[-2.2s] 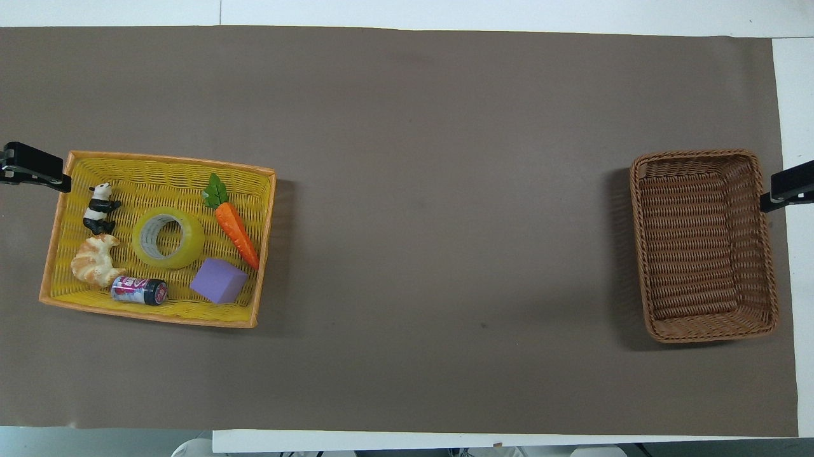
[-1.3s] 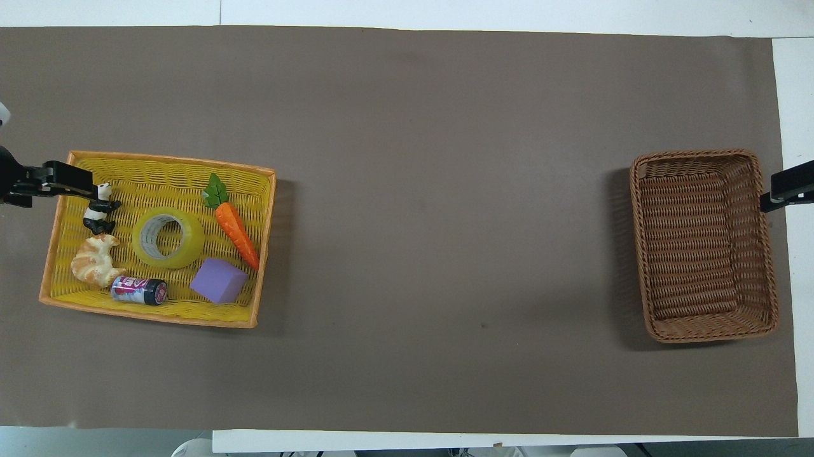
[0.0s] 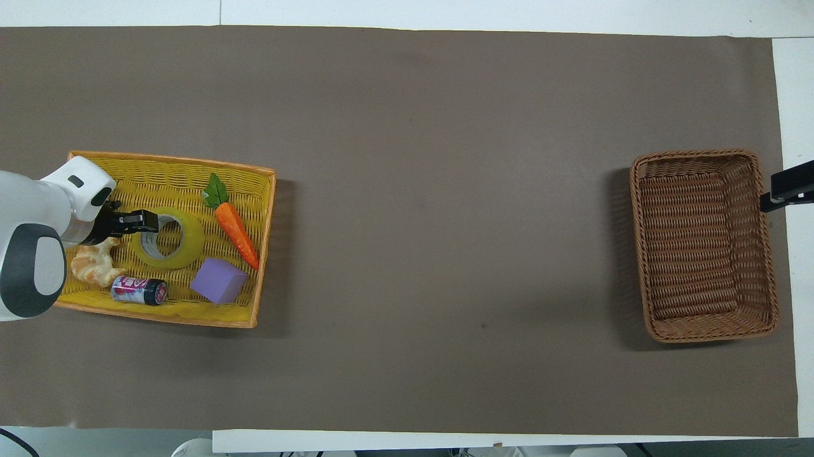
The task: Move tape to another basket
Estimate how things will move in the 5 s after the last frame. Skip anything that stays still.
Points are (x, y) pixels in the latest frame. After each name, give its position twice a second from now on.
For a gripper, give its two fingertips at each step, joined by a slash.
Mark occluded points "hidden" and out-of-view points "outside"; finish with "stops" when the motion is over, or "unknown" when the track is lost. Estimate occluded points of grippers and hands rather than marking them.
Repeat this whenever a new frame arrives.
yellow tape roll: (168, 237) (168, 237) (169, 231) (178, 204) (267, 174) (367, 185) (351, 177) (349, 182) stops
robot's left gripper: (152, 225)/(118, 230) (159, 232)/(132, 236) (157, 238)/(147, 240) (144, 205)/(132, 206) (255, 180)/(245, 184) (351, 193)/(340, 196) (336, 186)/(326, 189) (335, 193)/(324, 196) stops
robot's right gripper: outside/(766, 204) outside/(766, 204) outside/(766, 204) outside/(766, 204) outside/(768, 204) outside/(772, 210) (700, 188)/(676, 168) (522, 176)/(499, 156) (439, 175)/(412, 155) (402, 183)/(372, 160) (387, 192)/(355, 170)

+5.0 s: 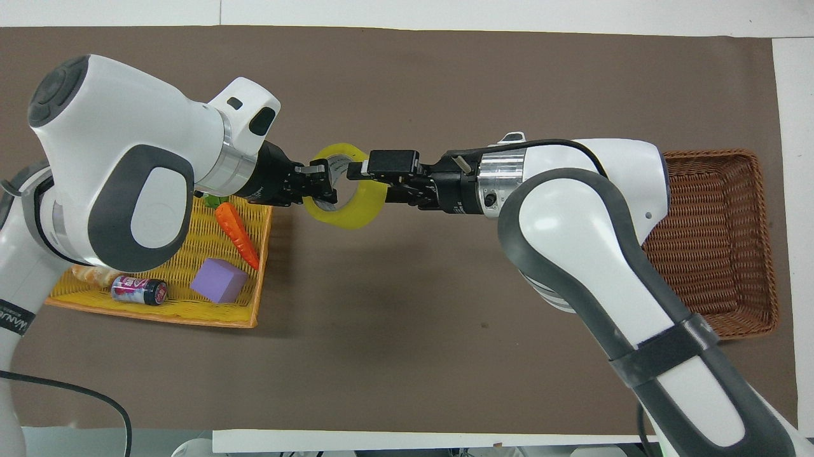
yellow tape roll: (346, 185) (345, 185) (341, 184) (341, 183) (400, 169) (548, 169) (696, 220) (721, 239) (703, 243) (691, 247) (699, 246)
robot's left gripper: (330, 194)/(319, 198) (329, 194)/(318, 197) (325, 193)/(315, 197) (327, 193)/(313, 198) (244, 175)/(191, 197) (58, 175)/(2, 187) (24, 184)/outside (22, 186)/outside (44, 182)/outside stops
robot's right gripper: (387, 192)/(355, 171) (381, 191)/(354, 173) (374, 189)/(355, 178) (375, 189)/(356, 177) (413, 177)/(395, 166) (579, 163)/(572, 151) (742, 228)/(742, 225) (747, 235)/(748, 233) (727, 239)/(727, 240) (713, 243)/(711, 245) (728, 239)/(722, 245)

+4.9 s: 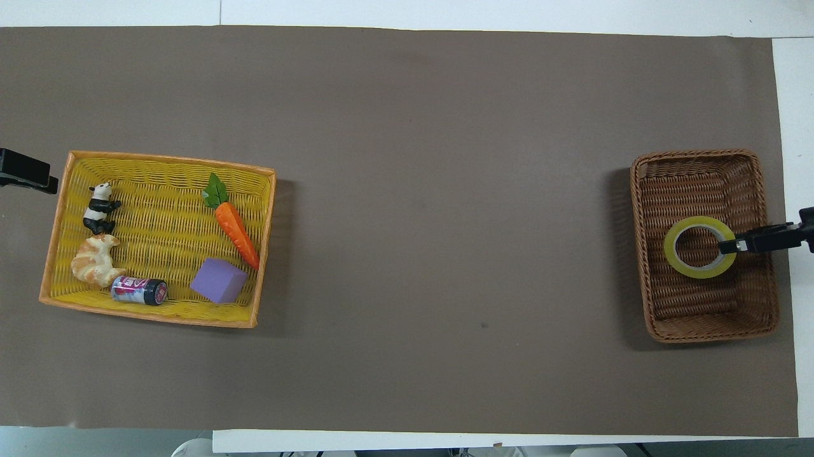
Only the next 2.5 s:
robot's right gripper: (724, 241)/(719, 247) (747, 219)/(735, 230) (803, 193)/(761, 202) outside/(786, 202) outside/(781, 202) outside/(793, 203)

